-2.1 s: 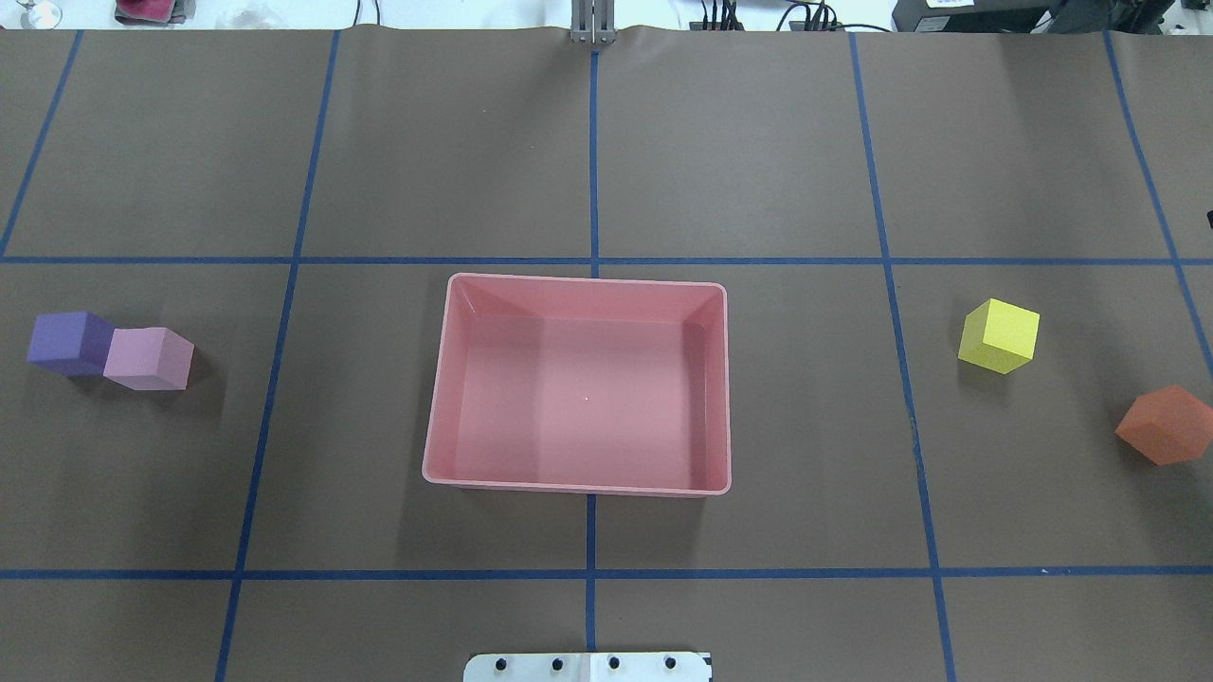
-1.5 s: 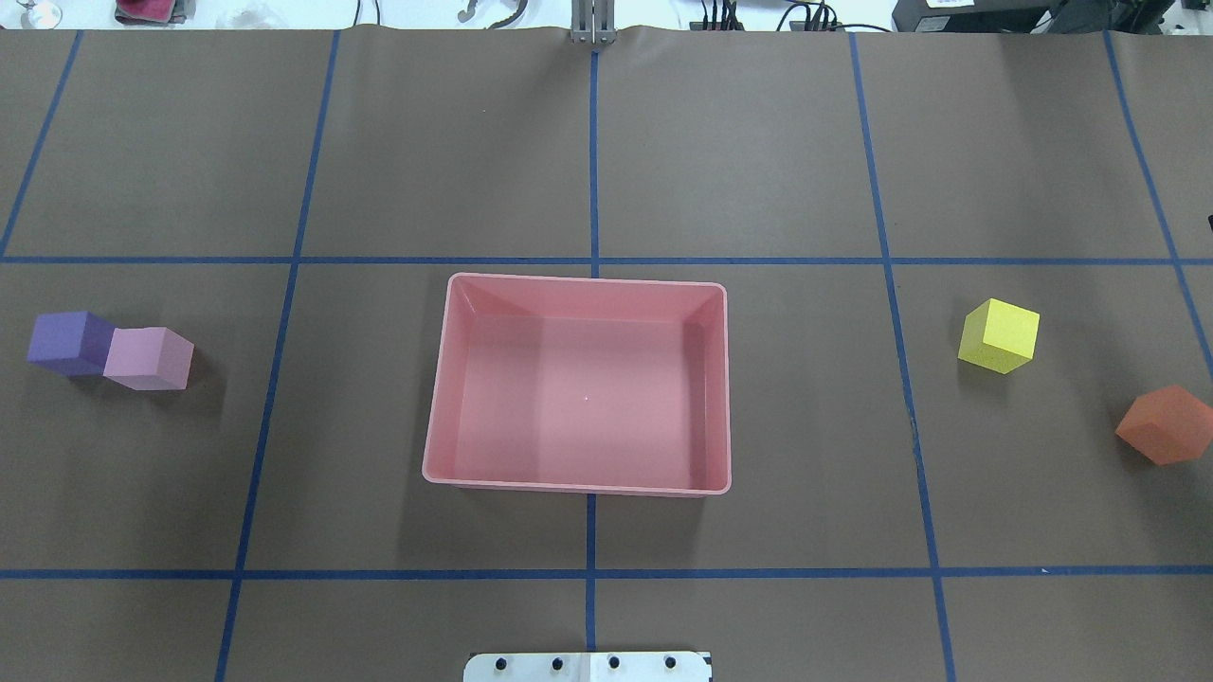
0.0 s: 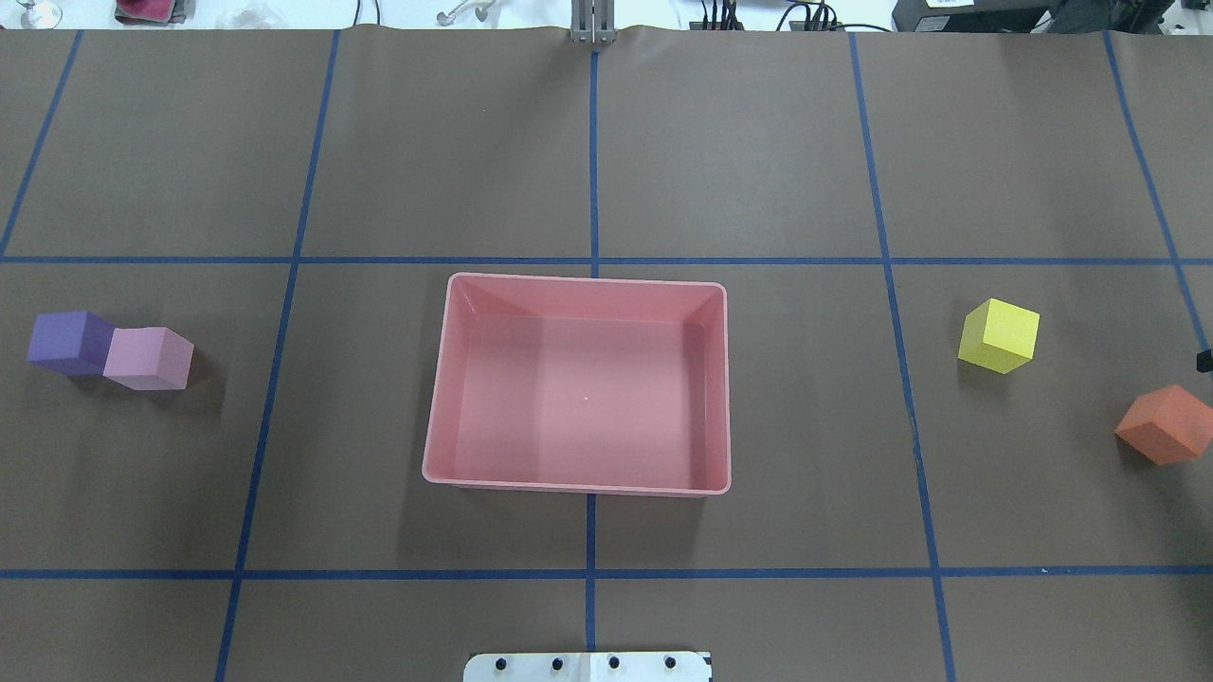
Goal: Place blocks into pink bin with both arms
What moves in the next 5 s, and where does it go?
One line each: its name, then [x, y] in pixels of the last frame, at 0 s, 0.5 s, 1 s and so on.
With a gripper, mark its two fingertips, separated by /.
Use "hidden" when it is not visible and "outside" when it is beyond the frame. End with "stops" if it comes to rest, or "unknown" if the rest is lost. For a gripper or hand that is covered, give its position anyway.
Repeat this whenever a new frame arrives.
orange block: [1166, 426] [1166, 426] [1166, 426] [1166, 426] [1166, 426] [1165, 426] [1144, 410] [1058, 345] [891, 279] [715, 354] [650, 391]
robot's left gripper: outside outside outside outside outside outside outside outside [30, 291]/[105, 287] [83, 322]/[156, 321] [93, 333]/[166, 334]
robot's right gripper: [1202, 365]/outside [1211, 395]/outside [1192, 400]/outside [1171, 403]/outside [1147, 396]/[1211, 440] [1139, 401]/[1203, 445] [1137, 406]/[1179, 434] [1041, 323]/[1081, 350] [866, 260]/[910, 290] [682, 336]/[726, 365] [632, 373]/[675, 400]

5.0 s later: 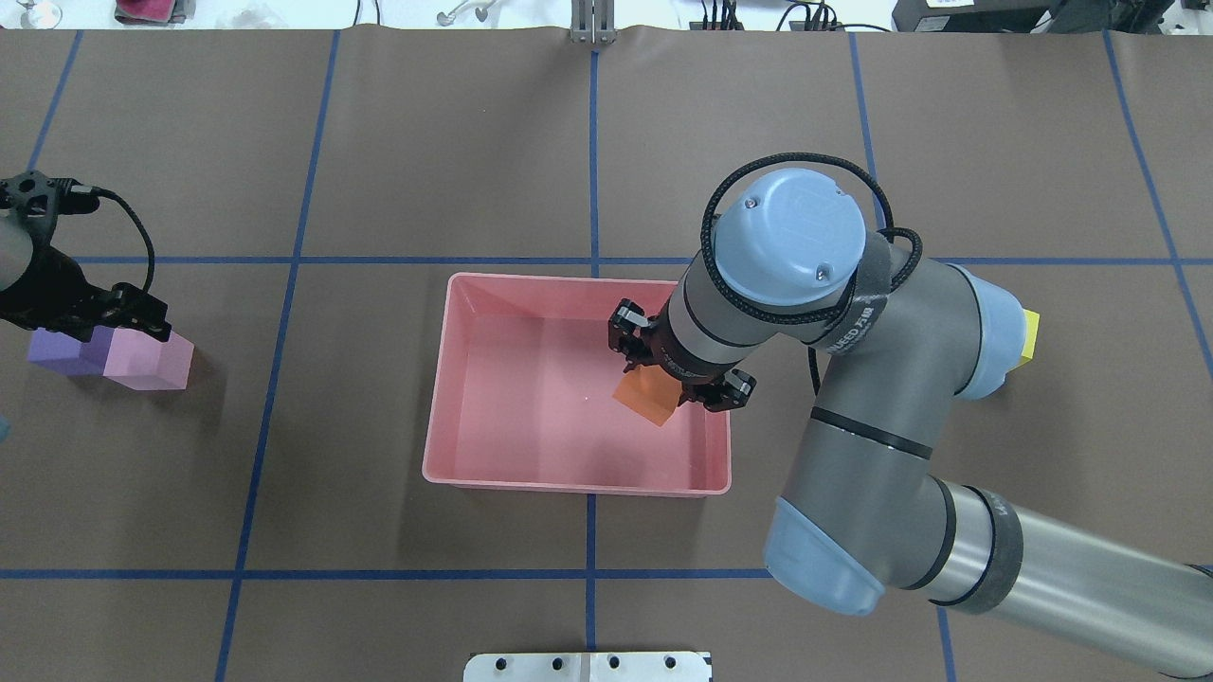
orange block: [650, 390] [645, 404] [639, 418] stops
pink block: [150, 358] [150, 358] [150, 358] [204, 346] [307, 322] [410, 299] [492, 343] [506, 366] [511, 371] [510, 371] [493, 379]
robot's left gripper: [93, 332]/[165, 333] [101, 348]/[173, 350] [107, 357]/[178, 359] [129, 360]/[178, 362] [196, 329]/[243, 328] [366, 279]/[420, 270] [470, 346]/[522, 340] [483, 372]/[533, 368] [489, 376]/[538, 372] [486, 376]/[539, 372] [473, 373]/[550, 367]
robot's right gripper: [633, 371]/[676, 398] [626, 393]/[670, 418] [616, 388]/[682, 426] [660, 322]/[731, 369] [815, 275]/[891, 311] [933, 297]/[1013, 321] [995, 292]/[1076, 311] [993, 296]/[1069, 322] [985, 293]/[1054, 325] [976, 305]/[1044, 338] [973, 322]/[1040, 354]

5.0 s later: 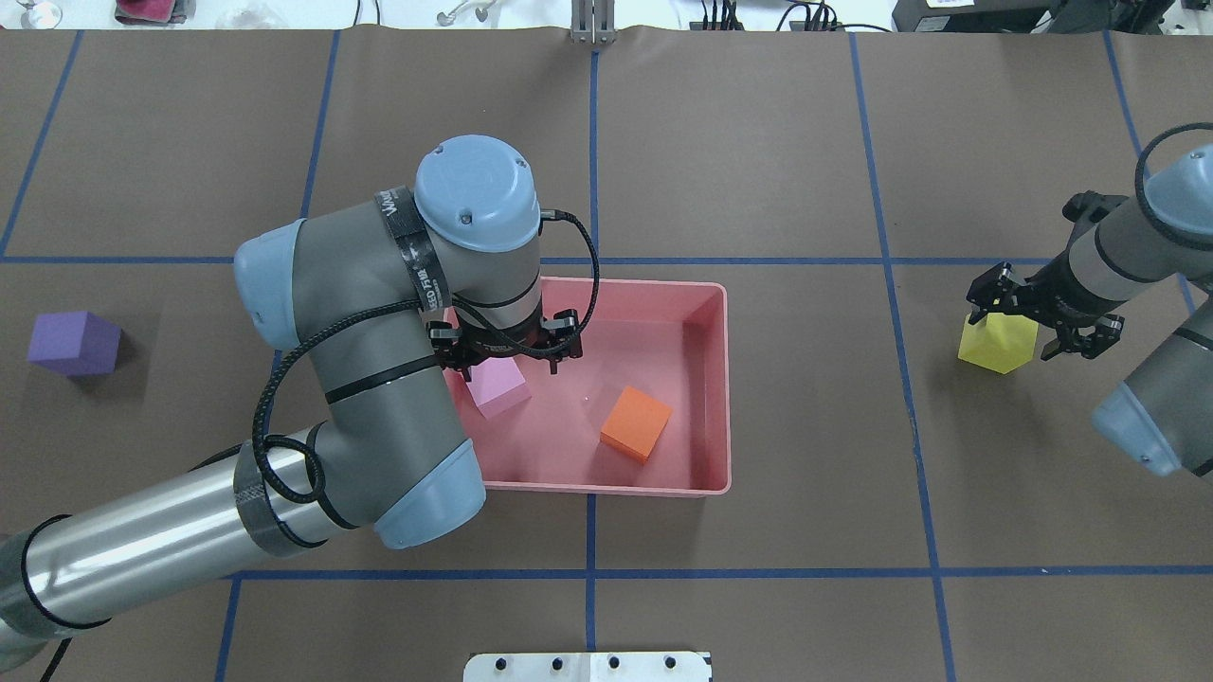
yellow block: [999, 335] [985, 336] [924, 304] [759, 269] [649, 300] [637, 346] [637, 368] [649, 362] [665, 359] [674, 355] [675, 354]
robot's left gripper: [473, 373]/[549, 367] [465, 356]/[547, 349] [281, 318]/[368, 323] [59, 260]/[145, 280] outside/[61, 264] outside/[57, 263] outside/[50, 270] outside/[37, 292] outside/[55, 292] [26, 305]/[98, 302] [40, 330]/[111, 328]
robot's right gripper: [973, 321]/[1040, 353] [975, 334]/[1025, 358] [916, 304]/[957, 327] [739, 227]/[779, 260] [602, 301]/[641, 334] [606, 354]/[644, 383] [621, 354]/[658, 382] [631, 351]/[668, 378] [625, 332]/[685, 377] [640, 315]/[701, 361] [661, 308]/[722, 354]

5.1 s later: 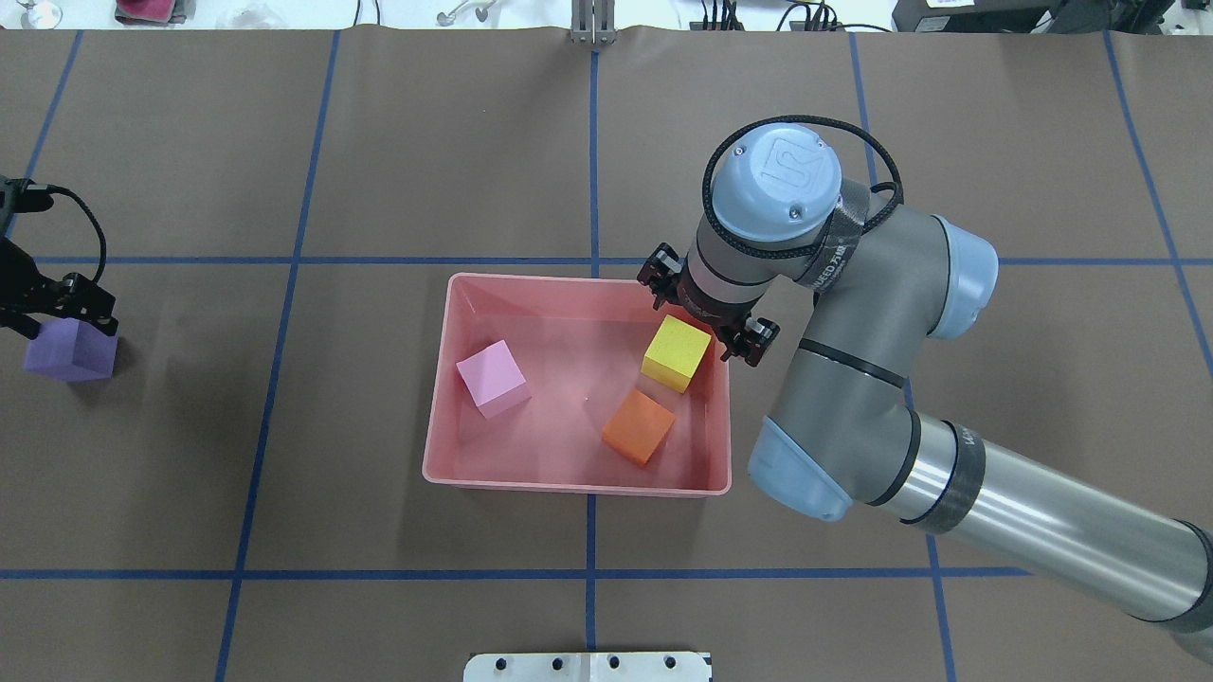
purple block: [70, 349] [76, 352] [76, 352] [101, 342] [150, 323] [207, 305] [420, 326] [523, 412] [549, 437] [555, 436] [559, 436]
robot's left gripper: [41, 331]/[112, 328] [39, 331]/[110, 329] [24, 343]/[96, 341] [34, 358]/[105, 357] [68, 360]/[115, 360] [184, 320]/[231, 312] [417, 341]/[470, 323] [507, 444]/[559, 431] [526, 451]/[576, 439] [516, 445]/[584, 429] [472, 381]/[555, 358]
robot's right gripper: [662, 308]/[723, 354] [670, 310]/[731, 355] [687, 301]/[748, 346] [729, 269]/[793, 313] [803, 251]/[872, 290] [864, 251]/[937, 284] [918, 261]/[994, 288] [937, 265]/[1014, 289] [937, 264]/[1014, 289] [932, 263]/[1009, 287] [947, 248]/[1025, 272]

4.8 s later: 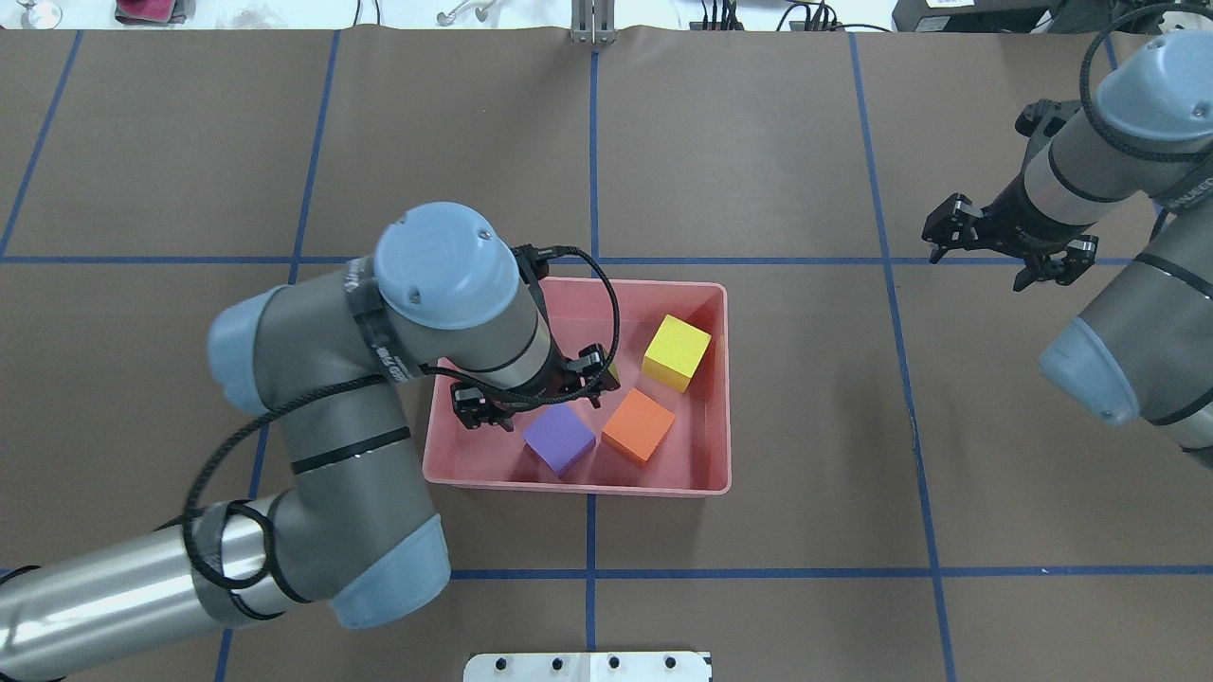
robot's left gripper: [510, 419]/[589, 399] [308, 306]/[393, 299] [2, 190]/[83, 208] outside outside outside outside outside stops
robot's right gripper: [935, 258]/[1012, 283] [1016, 231]/[1097, 247] [1162, 210]/outside [1209, 201]/outside outside outside outside outside outside outside outside

